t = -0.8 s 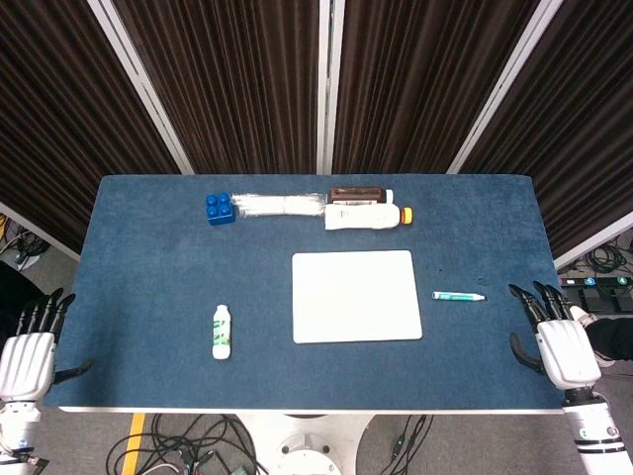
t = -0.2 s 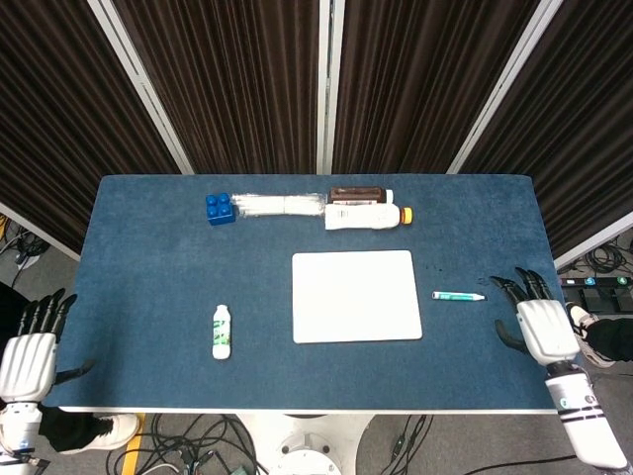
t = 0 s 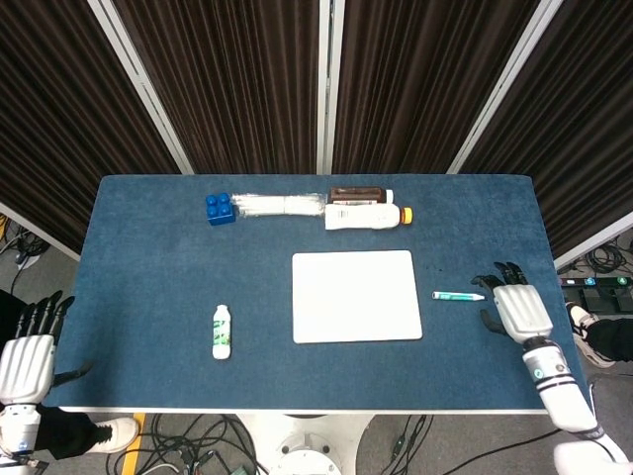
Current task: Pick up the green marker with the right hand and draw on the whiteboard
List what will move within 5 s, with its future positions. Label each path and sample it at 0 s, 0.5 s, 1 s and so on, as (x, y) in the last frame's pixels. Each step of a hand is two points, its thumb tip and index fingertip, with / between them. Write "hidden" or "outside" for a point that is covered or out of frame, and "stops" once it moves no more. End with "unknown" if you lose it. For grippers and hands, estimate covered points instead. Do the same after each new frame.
green marker: (459, 296) (459, 296) (459, 296) (459, 296) (458, 294) (394, 289) (340, 284) (332, 285) (338, 287) (333, 292) (352, 290)
right robot hand: (482, 310)/(472, 282) (456, 298)/(449, 282) (452, 297)/(446, 283) (447, 296)/(442, 284) (443, 294)/(438, 282) (384, 290)/(382, 279) (335, 283)/(335, 274) (328, 283)/(328, 274) (334, 285)/(334, 276) (330, 291)/(329, 282) (345, 289)/(345, 281)

